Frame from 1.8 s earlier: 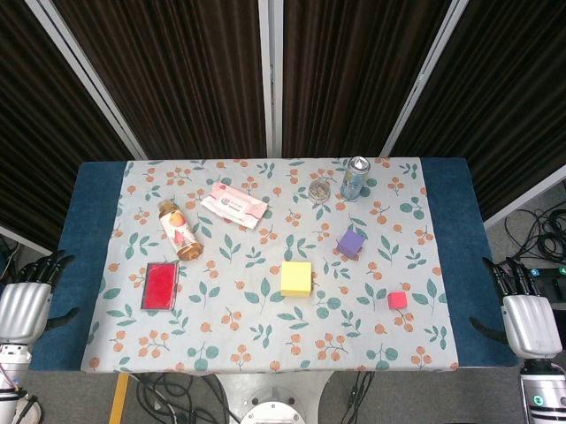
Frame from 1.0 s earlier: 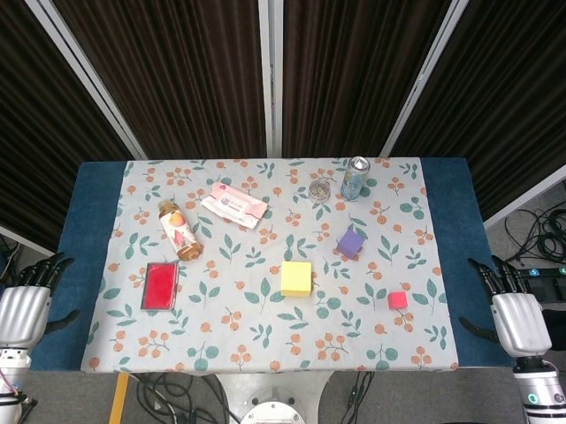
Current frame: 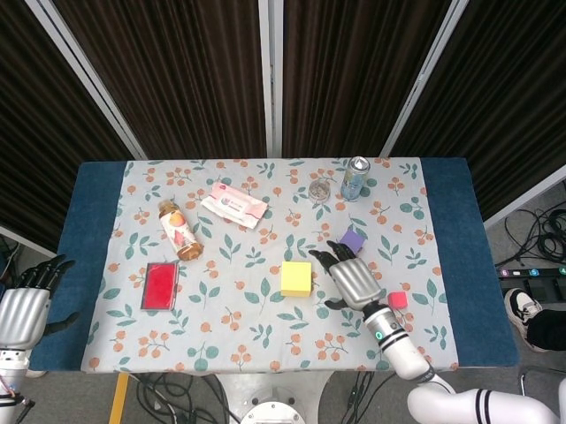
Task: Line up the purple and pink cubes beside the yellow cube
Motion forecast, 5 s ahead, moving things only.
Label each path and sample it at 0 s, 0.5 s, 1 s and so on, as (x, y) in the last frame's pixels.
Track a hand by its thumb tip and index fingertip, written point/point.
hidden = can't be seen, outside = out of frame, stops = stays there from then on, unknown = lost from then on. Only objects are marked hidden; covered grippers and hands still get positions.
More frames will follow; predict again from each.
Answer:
yellow cube: (296, 278) (296, 278) (287, 272) (279, 263) stops
purple cube: (350, 244) (350, 244) (350, 244) (350, 244) (350, 244) (350, 244) (350, 244) (347, 250) (334, 256) (313, 257) (306, 258)
right robot hand: (325, 302)/(310, 252) (305, 296)/(291, 256) (294, 288)/(282, 254) (288, 279)/(273, 240) (321, 270)/(305, 230) (364, 260)/(347, 223) (363, 256)/(344, 222) (356, 259)/(341, 231) (341, 265)/(333, 241) (319, 268)/(313, 242) (313, 269)/(307, 242)

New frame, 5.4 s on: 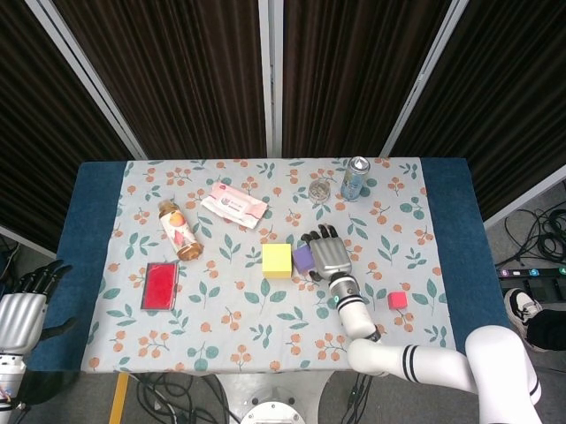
right robot hand: (310, 272)/(302, 238) (322, 266)/(313, 225) (322, 259)/(314, 216) (316, 260)/(307, 217) (316, 260)/(307, 216) (313, 260)/(304, 217) (316, 261)/(307, 219) (358, 284)/(348, 249) (391, 307)/(382, 276) (398, 311)/(392, 287) (395, 299)/(390, 280)

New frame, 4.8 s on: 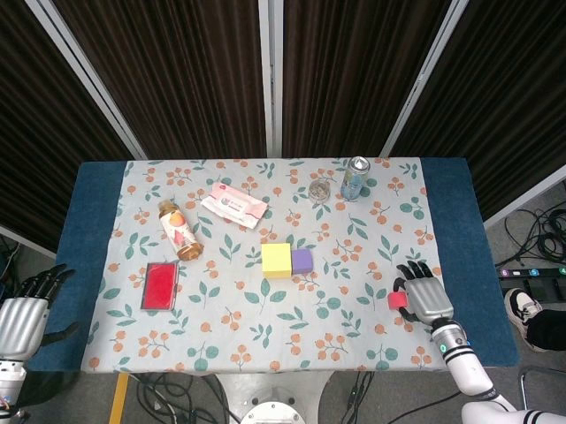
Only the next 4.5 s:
pink cube: (397, 300) (384, 277) (340, 260) (322, 257) (319, 257) (318, 258) stops
right robot hand: (400, 308)/(395, 289) (387, 286)/(383, 268) (342, 269)/(339, 251) (324, 265)/(320, 248) (320, 266)/(316, 248) (319, 267)/(314, 249) (319, 267)/(312, 243) (336, 276)/(328, 250) (328, 281)/(321, 255) (356, 269)/(348, 241)

